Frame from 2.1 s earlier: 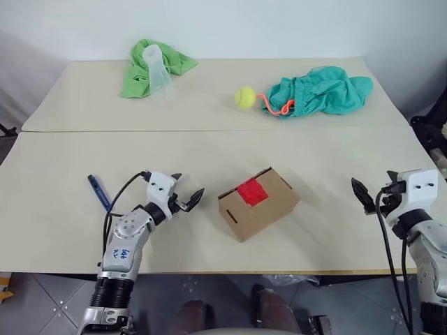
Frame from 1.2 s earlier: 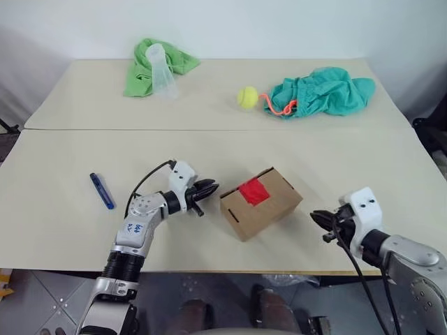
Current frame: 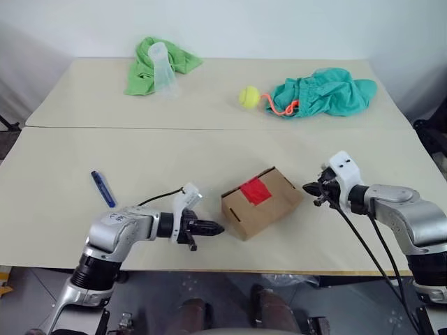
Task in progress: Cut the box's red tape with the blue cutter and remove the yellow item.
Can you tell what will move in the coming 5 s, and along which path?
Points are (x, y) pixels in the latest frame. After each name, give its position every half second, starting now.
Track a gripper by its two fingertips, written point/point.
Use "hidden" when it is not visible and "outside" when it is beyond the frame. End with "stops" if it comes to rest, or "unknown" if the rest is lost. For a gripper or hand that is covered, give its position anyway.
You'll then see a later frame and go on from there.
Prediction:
cardboard box with red tape: (261, 203) (259, 200) (266, 209) (269, 211) (272, 210) stops
left gripper: (224, 228)/(224, 230) (225, 192)/(225, 195) (234, 187)/(233, 189) (227, 176)/(229, 180) (212, 162)/(217, 167) (178, 159)/(190, 166) (137, 169)/(152, 177) (96, 180)/(114, 188) (98, 185)/(113, 190) (101, 191)/(111, 193) (106, 196)/(113, 195)
right gripper: (302, 187)/(304, 185) (295, 211)/(296, 208) (292, 234)/(293, 231) (308, 224)/(311, 219) (334, 201)/(342, 194) (323, 190)/(333, 174) (301, 190)/(306, 168) (279, 190)/(280, 161) (279, 190)/(279, 161) stops

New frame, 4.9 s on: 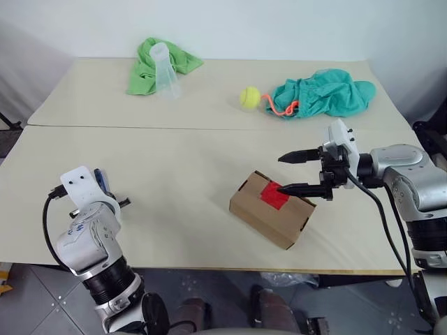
cardboard box with red tape: (273, 210) (273, 210) (265, 210) (260, 210) (266, 205) (274, 204) (276, 206) (273, 205) stops
blue cutter: (104, 188) (119, 182) (164, 198) (173, 226) (175, 230) (179, 230) (180, 235) stops
left gripper: (103, 196)/(110, 195) (114, 194)/(121, 195) (155, 207)/(158, 211) (161, 228)/(162, 234) (162, 231)/(163, 236) (166, 231)/(167, 236) (168, 230)/(172, 245) (167, 232)/(170, 243) (166, 235)/(168, 242) (166, 239)/(168, 244) (168, 239)/(169, 244)
right gripper: (277, 189)/(277, 160) (273, 189)/(274, 158) (235, 192)/(237, 169) (205, 221)/(208, 213) (207, 224)/(210, 219) (207, 219)/(212, 214) (207, 218)/(211, 213) (206, 220)/(211, 215) (201, 226)/(204, 220) (193, 236)/(193, 228) (193, 234)/(194, 227)

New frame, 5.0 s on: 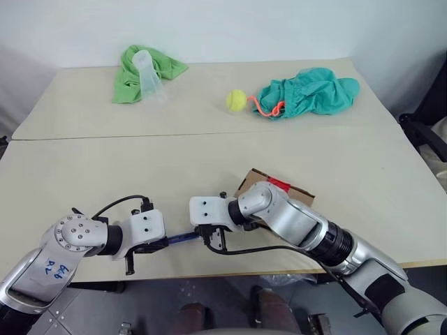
cardboard box with red tape: (271, 205) (270, 205) (269, 204) (272, 204) (274, 204) (274, 204) (274, 204) (274, 204) (276, 204) (279, 204) (281, 204)
blue cutter: (179, 238) (178, 237) (178, 237) (180, 234) (197, 172) (214, 158) (213, 158) (214, 156) (248, 153) (282, 150) (298, 157)
left gripper: (168, 239)/(169, 244) (168, 238)/(169, 243) (167, 237)/(168, 242) (170, 234)/(171, 239) (186, 174)/(189, 179) (205, 158)/(207, 164) (207, 156)/(210, 163) (207, 156)/(209, 163) (226, 164)/(229, 171) (245, 171)/(250, 180) (265, 191)/(265, 194)
right gripper: (193, 234)/(194, 227) (189, 237)/(190, 229) (182, 237)/(183, 230) (184, 220)/(189, 213) (220, 172)/(233, 149) (219, 150)/(238, 137) (213, 155)/(231, 142) (220, 154)/(222, 149) (255, 152)/(257, 147) (290, 150)/(291, 146) (307, 158)/(308, 154)

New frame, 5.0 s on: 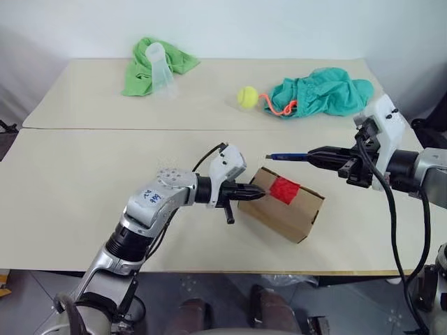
blue cutter: (298, 157) (301, 165) (301, 170) (304, 173) (312, 177) (304, 166) (297, 168) (297, 168) (300, 172) (304, 173) (307, 174)
right gripper: (307, 158)/(308, 154) (309, 166)/(310, 161) (309, 171)/(311, 166) (313, 174)/(314, 170) (320, 178)/(322, 173) (312, 167)/(313, 161) (306, 169)/(307, 163) (306, 169)/(307, 164) (308, 172)/(309, 167) (311, 174)/(312, 169) (314, 175)/(315, 170)

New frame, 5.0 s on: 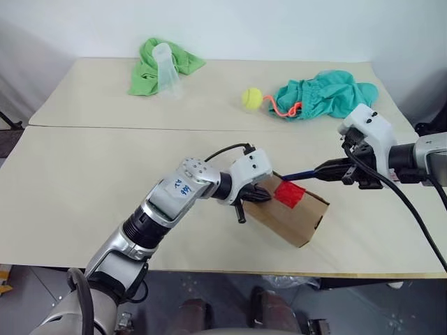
blue cutter: (307, 174) (312, 181) (315, 182) (319, 188) (320, 189) (321, 190) (320, 188) (323, 187) (327, 188) (320, 185) (319, 184)
left gripper: (270, 195)/(270, 199) (273, 198)/(273, 201) (276, 198)/(276, 202) (277, 198)/(277, 202) (276, 198)/(276, 201) (276, 198)/(276, 201) (276, 198)/(276, 201) (279, 198)/(279, 201) stops
right gripper: (314, 175)/(315, 170) (319, 184)/(323, 179) (323, 186)/(328, 180) (333, 195)/(338, 188) (333, 198)/(339, 190) (334, 200)/(340, 192) (334, 198)/(340, 189) (338, 197)/(343, 188) (347, 200)/(351, 189) (340, 197)/(345, 186) (339, 196)/(344, 186)

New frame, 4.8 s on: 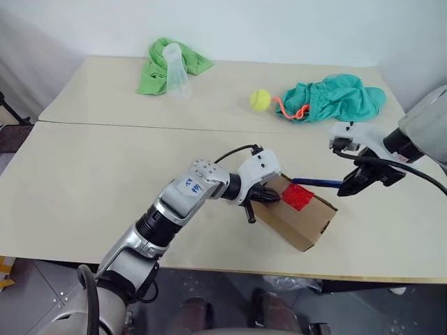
cardboard box with red tape: (293, 210) (293, 210) (293, 210) (293, 210) (293, 210) (293, 210) (291, 209) (284, 205) (285, 204) (285, 203) (281, 207)
blue cutter: (318, 183) (321, 186) (329, 191) (343, 200) (349, 186) (348, 173) (354, 188) (356, 199) (360, 202) stops
left gripper: (280, 197)/(280, 200) (281, 197)/(281, 200) (280, 197)/(280, 200) (280, 197)/(280, 200) (280, 197)/(280, 200) (280, 196)/(280, 200) (278, 195)/(278, 198) (261, 185)/(261, 188) (242, 181)/(241, 184) (255, 217)/(254, 220) (250, 201)/(249, 203)
right gripper: (337, 195)/(342, 184) (343, 199)/(346, 188) (352, 205)/(355, 193) (366, 214)/(370, 203) (371, 204)/(378, 192) (363, 194)/(373, 184) (358, 204)/(367, 199) (352, 194)/(371, 183) (327, 177)/(344, 167) (312, 187)/(318, 183) (304, 200)/(307, 197)

